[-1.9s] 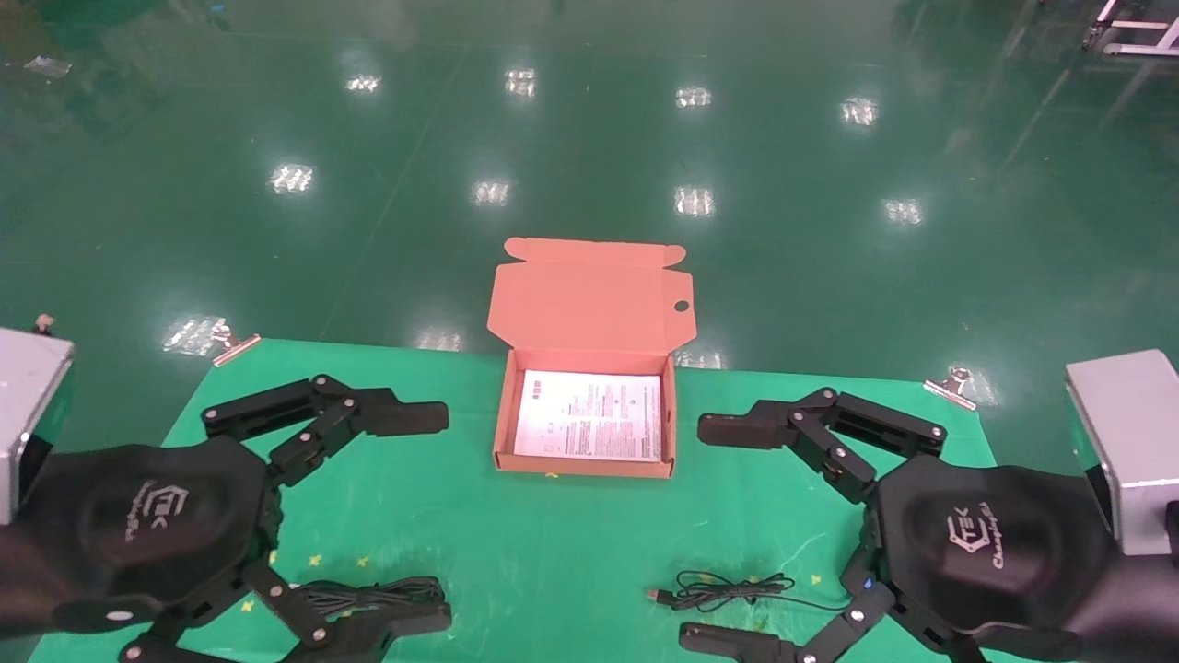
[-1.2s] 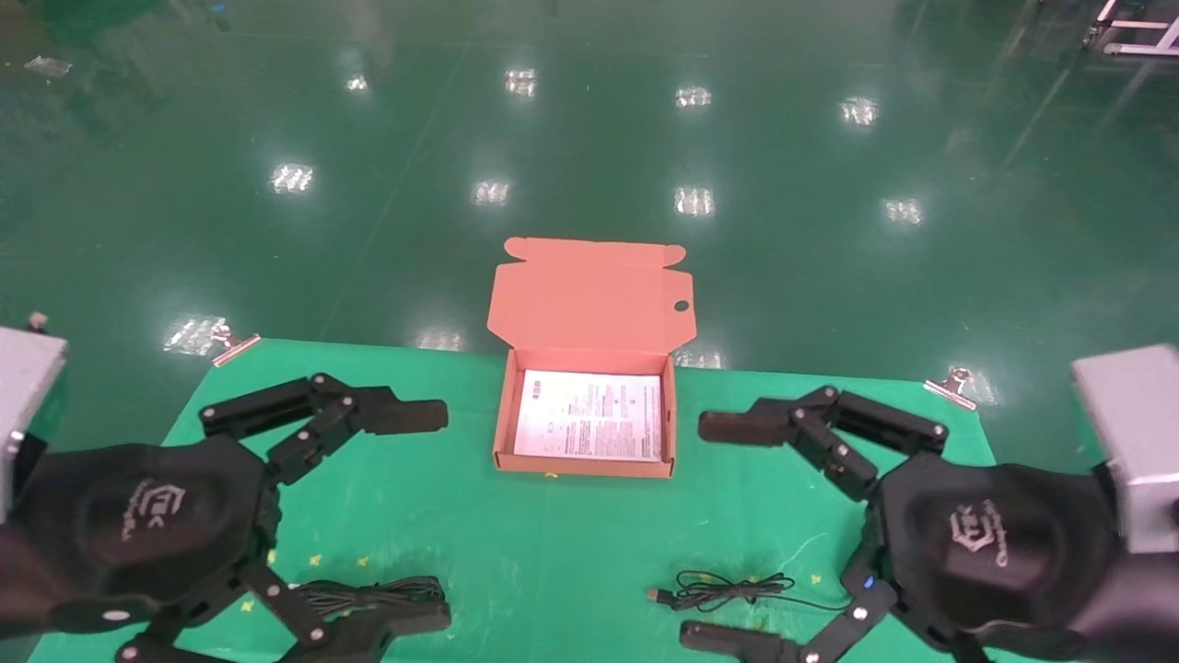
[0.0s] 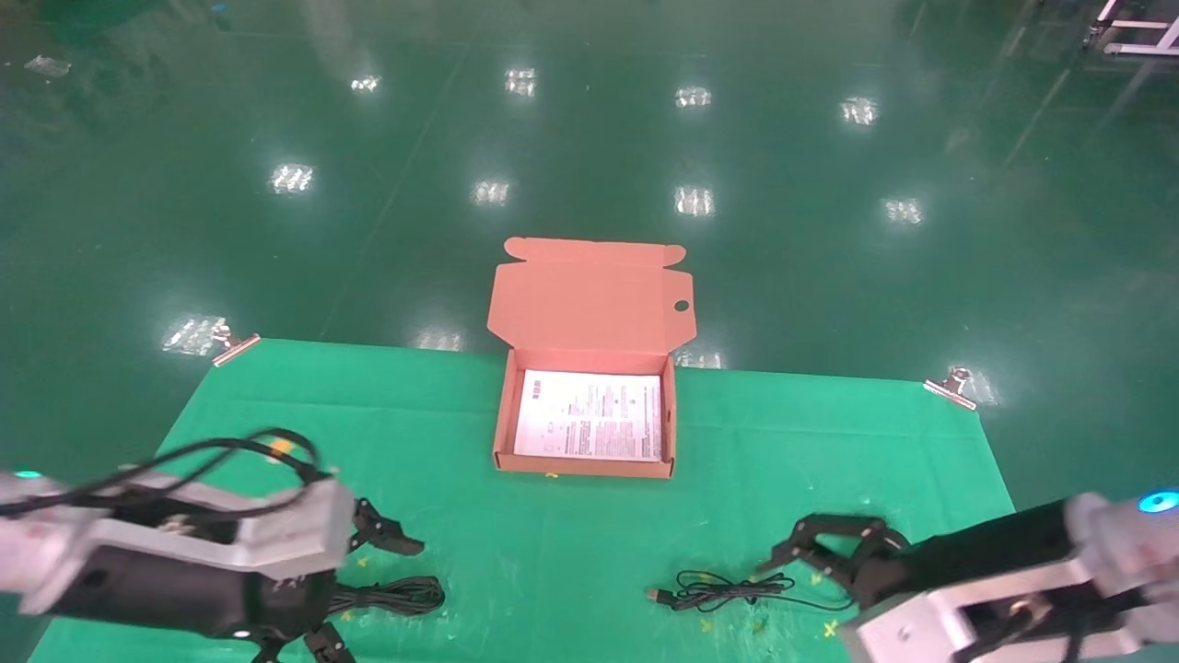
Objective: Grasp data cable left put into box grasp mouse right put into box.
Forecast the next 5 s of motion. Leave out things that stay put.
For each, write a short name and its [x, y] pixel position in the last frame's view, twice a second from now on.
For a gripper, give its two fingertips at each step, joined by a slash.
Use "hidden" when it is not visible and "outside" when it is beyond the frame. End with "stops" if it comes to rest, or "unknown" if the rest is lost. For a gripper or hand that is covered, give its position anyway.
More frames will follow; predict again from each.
black coiled data cable: [368, 597] [368, 597] [368, 597] [368, 597] [368, 597] [368, 596] [368, 592] [368, 578] [368, 575] [345, 525] [355, 363]
black wired mouse: [875, 562] [875, 562] [875, 562] [875, 562] [875, 562] [875, 562] [875, 562] [875, 562] [875, 560] [879, 530] [717, 335]
robot's left gripper: outside/[415, 580] [374, 661]/[390, 576] [379, 645]/[385, 568] [368, 635]/[373, 562] [364, 622]/[368, 551] [362, 616]/[364, 547] [365, 610]/[366, 553] [368, 596]/[369, 570] [367, 583]/[368, 573] [347, 531]/[347, 522] [350, 398]/[350, 389]
robot's right gripper: outside/[769, 596] outside/[780, 606] [804, 653]/[768, 575] [773, 657]/[742, 581] [764, 637]/[738, 564] [766, 626]/[744, 555] [762, 620]/[744, 561] [754, 604]/[745, 577] [752, 586]/[750, 580] [785, 484]/[784, 480] [752, 307]/[752, 302]

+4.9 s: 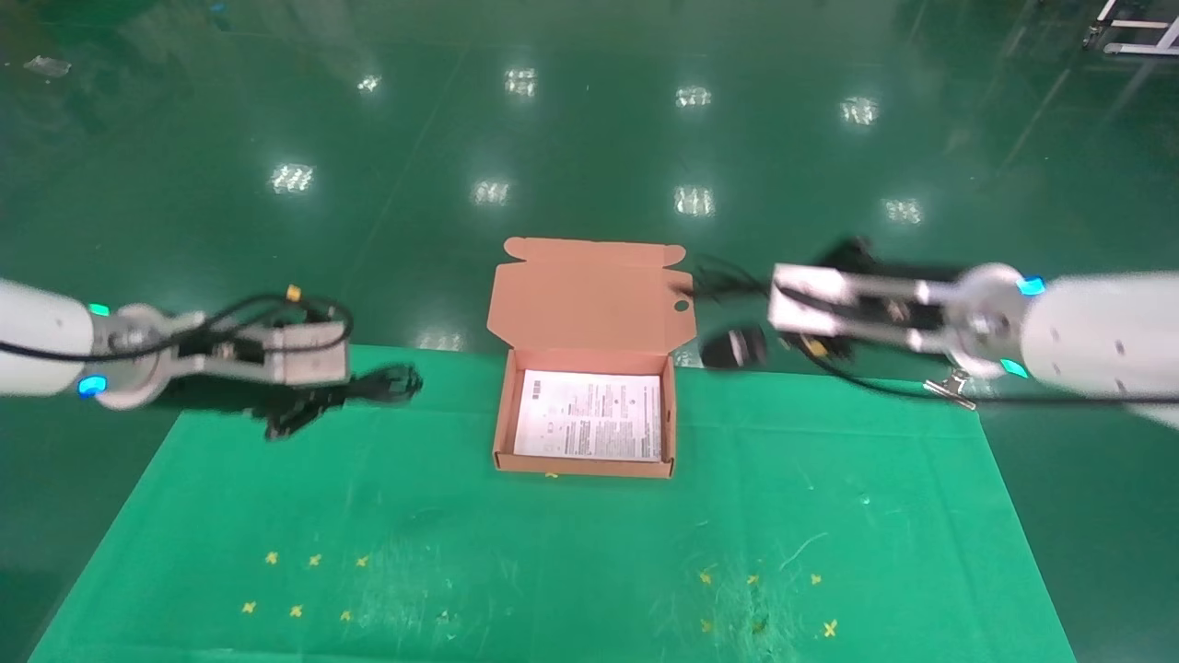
black coiled data cable: [343, 394] [405, 238] [361, 255] [317, 273] [300, 289] [300, 289] [300, 289] [321, 298] [472, 330] [556, 363] [595, 398]
black wired mouse: [735, 346] [645, 289] [619, 309] [593, 330] [562, 396] [567, 413] [571, 416] [591, 431] [586, 436] stops
robot's left gripper: [343, 430]/[343, 421] [381, 278]/[381, 268] [364, 230]/[363, 220] [303, 280]/[302, 270] [279, 299]/[278, 288] [279, 299]/[278, 289] [279, 299]/[277, 289] [313, 311]/[312, 301] [468, 339]/[468, 330] [554, 370]/[554, 361] [585, 405]/[586, 396]
robot's right gripper: [771, 343]/[772, 338] [656, 192]/[657, 186] [608, 155]/[609, 149] [583, 264]/[584, 259] [537, 334]/[537, 330] [567, 360]/[568, 355] [581, 373]/[582, 369] [589, 365]/[593, 350] [667, 319]/[680, 275] [759, 312]/[782, 246] [800, 322]/[828, 249]

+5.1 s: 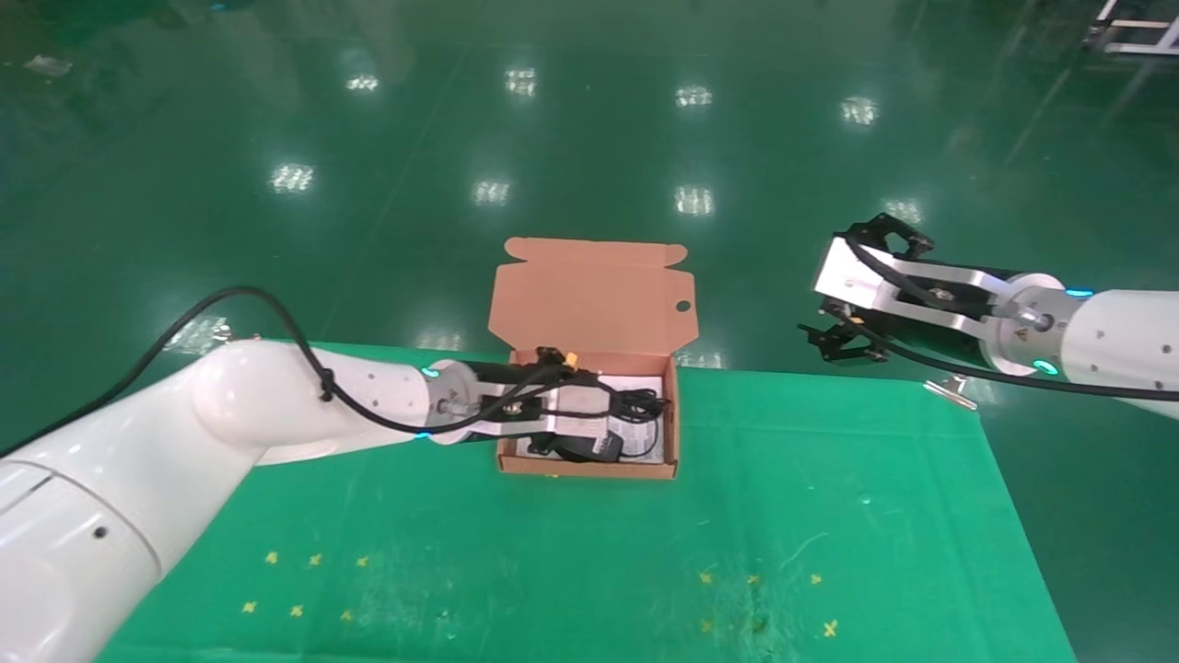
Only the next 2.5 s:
robot's left gripper: [587, 407]/[588, 399] [584, 407]/[586, 394] [560, 331]/[559, 294] [548, 327]/[536, 260] [549, 385]/[525, 304] [537, 423]/[510, 333]
robot's right gripper: [802, 322]/[830, 250] [803, 322]/[831, 250] [818, 271]/[848, 192] [815, 271]/[840, 188] [762, 378]/[788, 300] [719, 447]/[746, 365]

